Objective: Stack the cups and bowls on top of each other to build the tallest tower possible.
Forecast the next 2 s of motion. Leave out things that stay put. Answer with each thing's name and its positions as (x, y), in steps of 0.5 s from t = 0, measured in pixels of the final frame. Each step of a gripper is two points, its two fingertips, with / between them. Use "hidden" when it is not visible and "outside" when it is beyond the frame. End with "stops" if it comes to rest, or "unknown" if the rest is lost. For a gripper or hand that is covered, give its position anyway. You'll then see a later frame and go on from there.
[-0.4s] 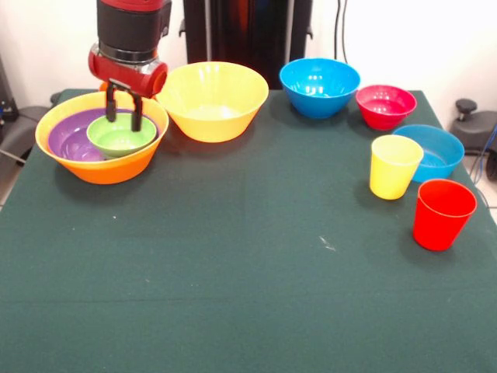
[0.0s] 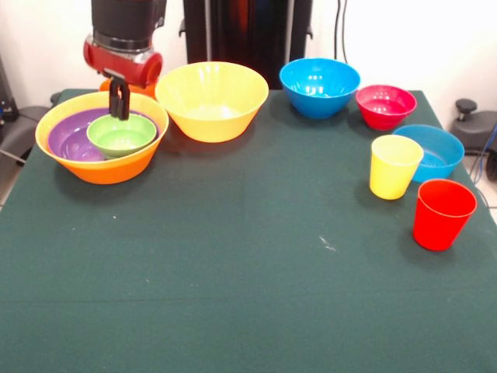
gripper: (123, 122)/(123, 122) (144, 109)/(144, 109) (164, 106)/(164, 106) (179, 105)/(179, 105) (189, 107)/(189, 107)

